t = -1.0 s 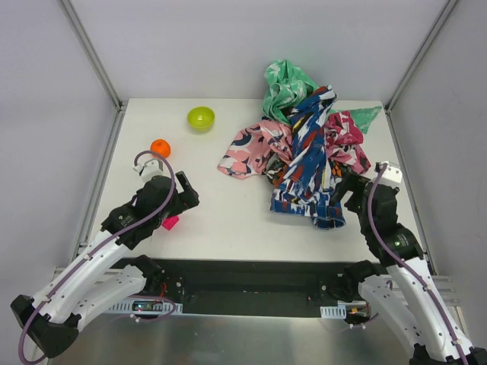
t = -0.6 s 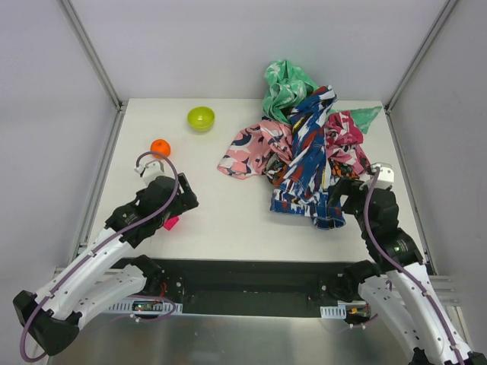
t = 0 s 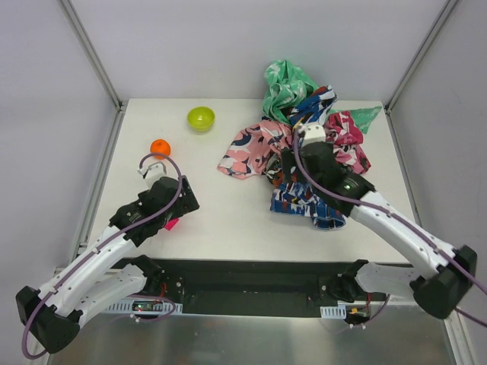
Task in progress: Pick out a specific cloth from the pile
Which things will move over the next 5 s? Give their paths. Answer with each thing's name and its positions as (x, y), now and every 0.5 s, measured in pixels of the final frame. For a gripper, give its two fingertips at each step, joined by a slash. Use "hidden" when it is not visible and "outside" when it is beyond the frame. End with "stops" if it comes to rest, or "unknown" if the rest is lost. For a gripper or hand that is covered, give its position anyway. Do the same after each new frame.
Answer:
light blue cloth: hidden hidden hidden hidden (288, 162) (296, 162) (299, 162) (302, 163) (297, 162) (265, 163) (200, 175)
pink and navy patterned cloth: (256, 148) (256, 148) (256, 148) (259, 148) (291, 137) (318, 135) (326, 134) (330, 134) (330, 135) (330, 138) (330, 142)
green tie-dye cloth: (301, 97) (301, 97) (301, 97) (301, 97) (306, 97) (306, 98) (307, 97) (307, 97) (308, 98) (309, 100) (310, 103)
blue, white and red patterned cloth: (309, 163) (309, 163) (309, 163) (311, 163) (328, 167) (355, 166) (359, 167) (361, 169) (362, 170) (363, 172) (365, 174)
magenta camouflage cloth: (345, 143) (345, 143) (345, 143) (346, 144) (353, 154) hidden hidden hidden hidden (346, 118) (346, 118)
orange and black camouflage cloth: (301, 169) (301, 169) (301, 169) (302, 168) (316, 158) (332, 167) (333, 169) (333, 170) (333, 171) (333, 176) (333, 179)
left gripper: (184, 176)/(199, 206) (179, 179)/(195, 207) (181, 179)/(197, 208) (185, 178)/(199, 207) (196, 169)/(207, 199) (244, 148)/(248, 178) (289, 150)/(289, 177) (302, 150)/(302, 170) (279, 162)/(280, 169) (234, 137)/(233, 144) (211, 113)/(211, 119)
right gripper: (284, 151)/(288, 181) (253, 155)/(262, 173) (250, 160)/(256, 170) (265, 152)/(269, 158) (319, 118)/(321, 124) (352, 122)/(350, 128) (357, 128)/(355, 135) (360, 130)/(358, 137) (361, 132)/(358, 139) (361, 135)/(358, 142) (360, 138)/(358, 144)

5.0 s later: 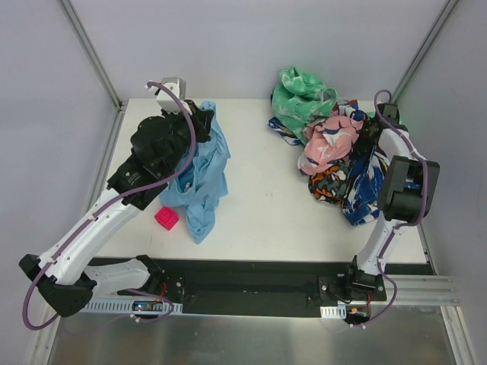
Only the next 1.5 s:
light blue cloth: (198, 175) (230, 160) (237, 181) (237, 179)
pink and navy patterned cloth: (330, 142) (320, 148) (308, 149) (308, 151)
magenta camouflage cloth: (346, 118) (342, 122) (341, 123) (341, 127)
orange and black camouflage cloth: (333, 179) (332, 180) (327, 180) (322, 179)
left gripper: (211, 112)/(210, 119) (227, 107)/(227, 114) (237, 158)/(236, 164) (242, 169)/(242, 181)
right gripper: (360, 138)/(358, 144) (346, 140)/(345, 148) (337, 129)/(333, 151) (346, 146)/(334, 176)

